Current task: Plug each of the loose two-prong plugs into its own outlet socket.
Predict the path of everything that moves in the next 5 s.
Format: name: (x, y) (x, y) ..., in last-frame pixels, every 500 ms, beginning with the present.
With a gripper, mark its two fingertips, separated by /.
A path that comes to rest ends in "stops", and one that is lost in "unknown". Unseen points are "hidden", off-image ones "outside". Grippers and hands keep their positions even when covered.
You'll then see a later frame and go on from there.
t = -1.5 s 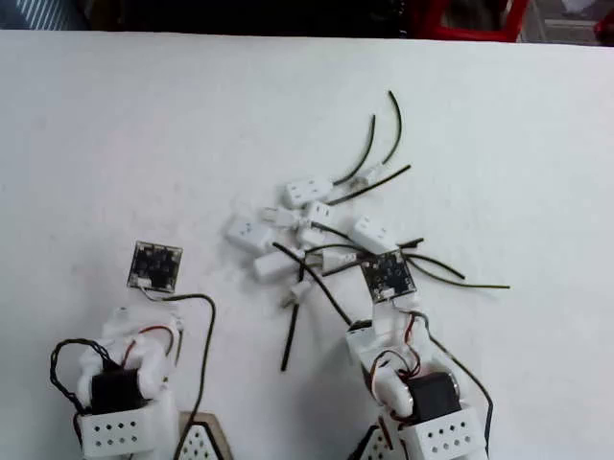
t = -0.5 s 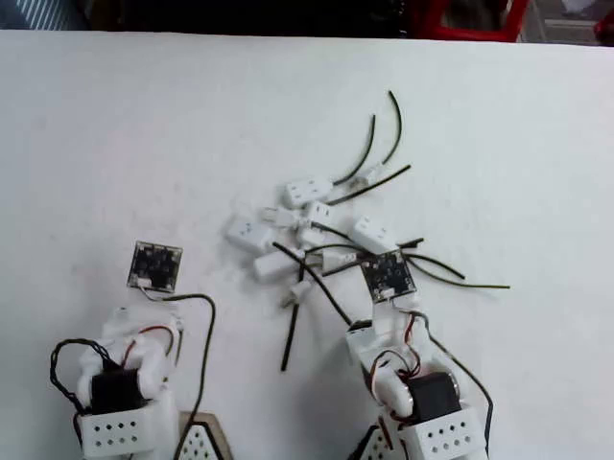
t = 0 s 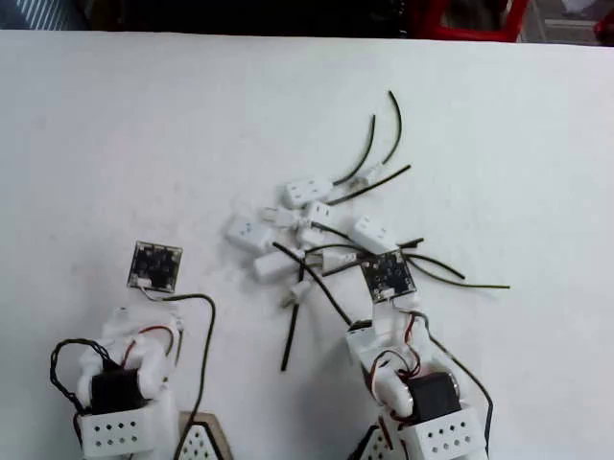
white two-prong plug with black cord: (369, 174) (369, 174) (369, 174) (369, 174) hidden hidden hidden hidden hidden hidden (393, 167)
right gripper: (360, 325)/(368, 322) (381, 297)/(389, 295) (402, 269)/(411, 268) (368, 231)/(382, 231) (346, 187)/(371, 189) (347, 165)/(381, 172) (350, 167)/(384, 176) (356, 166)/(386, 175) (360, 167)/(386, 172) (364, 168)/(386, 170) (384, 171)/(403, 169)

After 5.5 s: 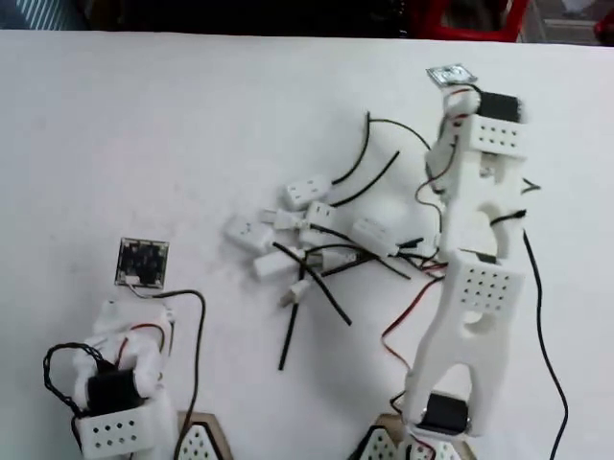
white two-prong plug with black cord: (434, 170) (448, 200) (454, 213) (455, 212) (456, 212) (456, 212) (463, 208) (424, 215) (344, 239) (272, 268) (258, 285)
left gripper: (155, 314)/(148, 313) (155, 314)/(148, 313) (155, 314)/(148, 313) (155, 314)/(148, 313) (155, 314)/(148, 313) (155, 314)/(148, 313) (155, 313)/(148, 312) (162, 284)/(155, 283) (182, 238)/(175, 236) (206, 200)/(200, 199) (231, 202)/(225, 201)
right gripper: (429, 177)/(446, 170) (445, 211)/(461, 200) (451, 224)/(467, 212) (452, 224)/(467, 211) (453, 223)/(467, 211) (453, 223)/(467, 211) (459, 217)/(475, 207) (418, 226)/(436, 217) (338, 251)/(358, 241) (267, 279)/(286, 268) (251, 297)/(271, 285)

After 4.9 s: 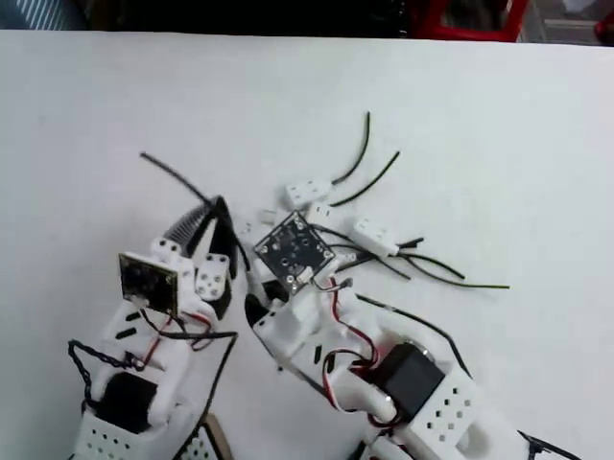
white two-prong plug with black cord: (255, 287) (272, 279) (289, 260) (307, 241) (324, 221) stops
white outlet socket with black cord: (279, 263) (279, 263) (279, 263) (279, 263) (279, 263) (279, 263) (268, 266) (235, 272) (232, 274) stops
left gripper: (223, 196)/(217, 196) (263, 224)/(257, 221) (259, 241)/(252, 235) (256, 258)/(248, 249) (252, 275)/(243, 263) (269, 280)/(258, 253) (264, 281)/(253, 251) (234, 283)/(228, 250) (226, 280)/(218, 247) (221, 274)/(213, 243) (228, 288)/(220, 252)
right gripper: (249, 297)/(270, 285) (257, 299)/(277, 287) (276, 274)/(296, 266) (295, 249)/(316, 245) (315, 223)/(335, 223) (312, 229)/(332, 227) (316, 229)/(335, 228) stops

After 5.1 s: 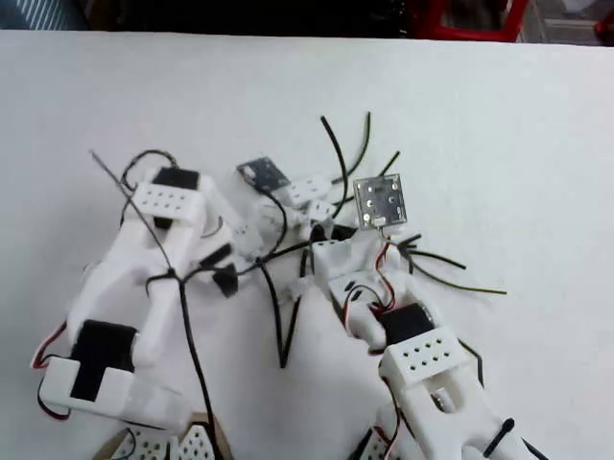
white two-prong plug with black cord: (325, 221) (325, 221) (320, 223) (314, 225) (256, 243) (207, 251) (211, 249) (208, 248) (204, 245) (205, 250) (207, 245)
white outlet socket with black cord: (230, 274) (227, 269) (225, 266) (223, 264) stops
white outlet socket with black cord: (243, 237) (242, 233) (243, 229) (243, 226) (244, 224) stops
left gripper: (229, 292)/(222, 255) (231, 283)/(222, 256) (212, 278)/(203, 252) (193, 272)/(184, 249) (139, 286)/(128, 268) (121, 298)/(108, 284) stops
right gripper: (317, 226)/(336, 227) (317, 226)/(336, 227) (311, 228)/(331, 226) (305, 229)/(325, 226) (247, 248)/(267, 242) (199, 258)/(218, 250) (203, 256)/(221, 247) (199, 255)/(218, 246) stops

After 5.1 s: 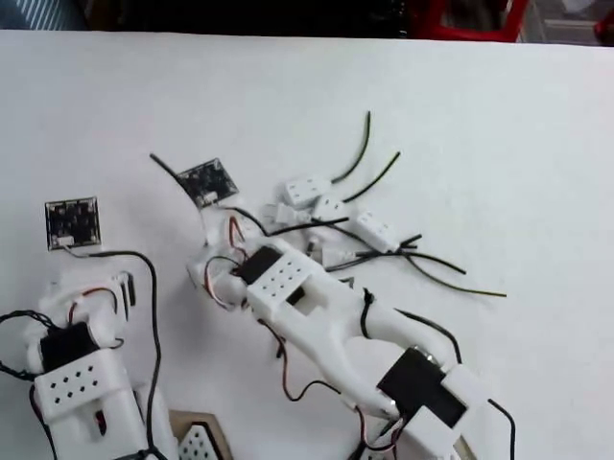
white two-prong plug with black cord: (207, 244) (205, 254) (207, 263) (207, 259) (219, 263) (252, 205) (298, 148) (285, 118) (255, 130) stops
white outlet socket with black cord: (220, 261) (217, 264) (217, 264) (215, 264) (224, 263) (261, 206) (307, 141) (296, 114) (272, 127) stops
white outlet socket with black cord: (239, 222) (235, 220) (235, 220) (235, 220) (235, 220) (246, 203) (255, 186) stops
right gripper: (199, 255)/(217, 244) (199, 263)/(215, 250) (202, 270)/(216, 255) (202, 268)/(215, 252) (213, 270)/(226, 255) (240, 212)/(259, 201) (277, 149)/(302, 143) (267, 117)/(291, 113) (244, 130)/(271, 123) (257, 157)/(286, 149) (296, 196)/(325, 190)

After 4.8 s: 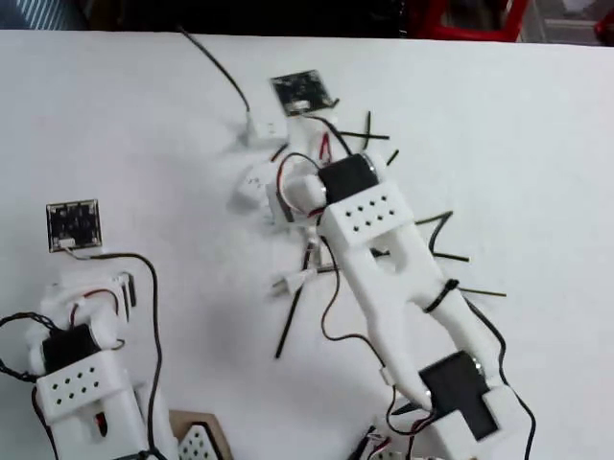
white outlet socket with black cord: (376, 232) (376, 232) (376, 232) (376, 230) (374, 226) (371, 221) stops
white two-prong plug with black cord: (294, 281) (294, 281) (294, 281) (293, 280) (291, 277) (290, 273) (304, 295) (320, 318) (326, 325) (329, 329) (333, 333)
white two-prong plug with black cord: (335, 257) (335, 257) (335, 257) (334, 256) (332, 254) (330, 252) (333, 265) (339, 281) (344, 285) (346, 284) (348, 282)
right gripper: (280, 176)/(309, 168) (320, 225)/(349, 223) (320, 235)/(350, 240) (319, 240)/(348, 246) (317, 239)/(345, 246) (315, 239)/(342, 245) (324, 252)/(347, 255) (342, 265)/(361, 266) (347, 270)/(366, 269) (343, 273)/(364, 270) (338, 276)/(362, 271)

